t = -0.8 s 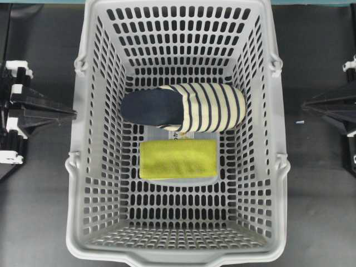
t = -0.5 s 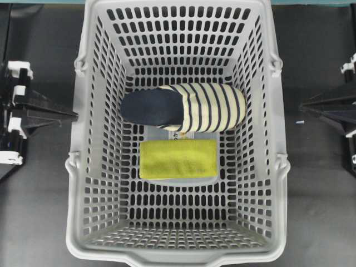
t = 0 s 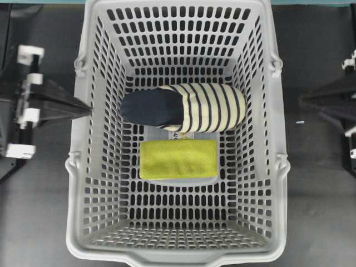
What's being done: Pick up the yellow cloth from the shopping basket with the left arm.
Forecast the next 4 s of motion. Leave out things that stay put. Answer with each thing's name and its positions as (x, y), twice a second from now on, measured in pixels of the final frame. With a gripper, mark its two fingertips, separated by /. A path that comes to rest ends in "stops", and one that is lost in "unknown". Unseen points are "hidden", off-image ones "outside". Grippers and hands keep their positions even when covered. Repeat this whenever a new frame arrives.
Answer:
yellow cloth: (178, 159) (178, 159) (178, 159) (177, 159) (178, 159) (180, 156) (183, 147) (185, 142) (186, 141)
robot's left gripper: (103, 106)/(103, 110) (159, 117)/(159, 129) (199, 128)/(196, 169) (190, 140)/(187, 177) (186, 143)/(183, 174) (188, 154)/(187, 163) (201, 139)/(200, 150) (202, 135)/(201, 146) (199, 133)/(198, 145)
robot's right gripper: (313, 105)/(312, 89) (318, 122)/(316, 75) (331, 119)/(328, 71) (330, 120)/(327, 72) (329, 121)/(326, 74) (329, 117)/(328, 70) (337, 115)/(336, 67) stops

